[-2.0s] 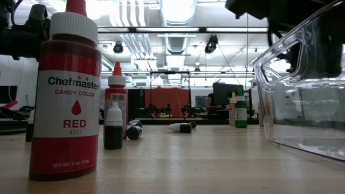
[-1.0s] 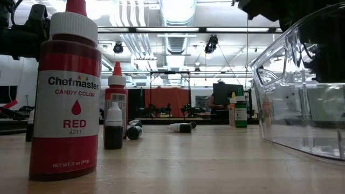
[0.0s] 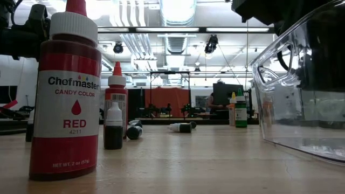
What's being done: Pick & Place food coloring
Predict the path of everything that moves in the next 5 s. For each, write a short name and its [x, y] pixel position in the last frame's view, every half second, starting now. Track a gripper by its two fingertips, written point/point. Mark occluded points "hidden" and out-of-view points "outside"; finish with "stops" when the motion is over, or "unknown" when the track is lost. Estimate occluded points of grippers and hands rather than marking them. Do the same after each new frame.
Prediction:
right gripper: outside outside outside outside outside outside outside outside outside [188, 13]/[194, 25] [184, 53]/[193, 58]

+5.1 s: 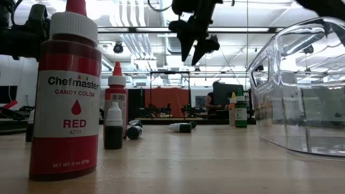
right gripper: [183, 61]/[192, 65] [177, 79]/[188, 85] [179, 99]/[192, 103] [183, 111]/[197, 113] [183, 114]/[196, 117] [183, 117]/[197, 120] [184, 119]/[199, 120] [187, 117]/[203, 119] [189, 117]/[205, 119] [188, 118]/[203, 120] [186, 118]/[200, 120]

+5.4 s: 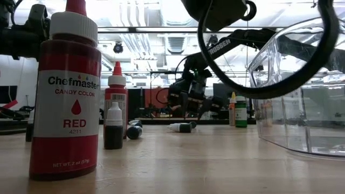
right gripper: [184, 119]/[198, 121] [183, 120]/[197, 122] [184, 120]/[197, 121] [187, 119]/[199, 121] [191, 118]/[202, 120] [185, 116]/[199, 121] [181, 115]/[197, 122] [182, 117]/[197, 124] stops

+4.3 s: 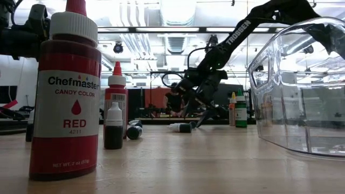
small dark dropper bottle with white cap: [192, 125] [192, 125] [192, 125] [192, 125] [192, 125] [192, 125] [192, 120] [197, 89] [210, 61] [230, 38] [269, 17]
right gripper: [183, 119]/[197, 127] [182, 119]/[197, 127] [181, 119]/[196, 127] [181, 119]/[195, 127] [184, 121]/[194, 127] [188, 123]/[194, 126] [187, 119]/[192, 122] [191, 88]/[196, 90] [204, 58]/[209, 61] [221, 34]/[228, 37] [259, 12]/[269, 14]

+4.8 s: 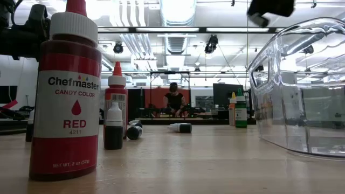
small dark dropper bottle with white cap: [258, 19] [292, 12] [315, 21] [327, 50] [339, 80] hidden hidden hidden hidden hidden hidden
right gripper: [248, 15]/[256, 18] [282, 7]/[295, 8] [306, 17]/[321, 16] [318, 47]/[332, 44] [330, 77]/[343, 73] outside outside outside outside outside outside

